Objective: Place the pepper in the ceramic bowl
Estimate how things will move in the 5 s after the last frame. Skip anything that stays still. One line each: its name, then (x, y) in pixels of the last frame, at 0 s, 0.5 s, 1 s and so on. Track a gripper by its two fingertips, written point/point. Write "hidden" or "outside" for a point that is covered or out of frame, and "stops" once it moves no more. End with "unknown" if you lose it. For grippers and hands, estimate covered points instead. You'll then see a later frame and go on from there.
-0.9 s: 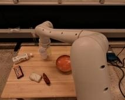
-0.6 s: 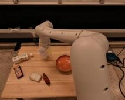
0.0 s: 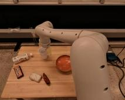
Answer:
robot's right gripper: (49, 56)/(40, 48) (49, 56)/(40, 48) (49, 56)/(40, 48) (49, 56)/(40, 48) (48, 58)/(36, 51) (53, 65)/(39, 63) (55, 71)/(42, 71) (57, 74)/(44, 76) (56, 77)/(43, 79) (54, 77)/(42, 81) (50, 78)/(45, 80)

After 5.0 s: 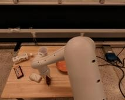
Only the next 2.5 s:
dark red pepper: (48, 80) (48, 77) (50, 68) (53, 59) (57, 56) (61, 58)
robot's right gripper: (50, 78)/(45, 80) (47, 76)/(47, 76) (48, 68)/(48, 68) (53, 57)/(52, 57) (61, 56)/(54, 53) (68, 59)/(57, 54)

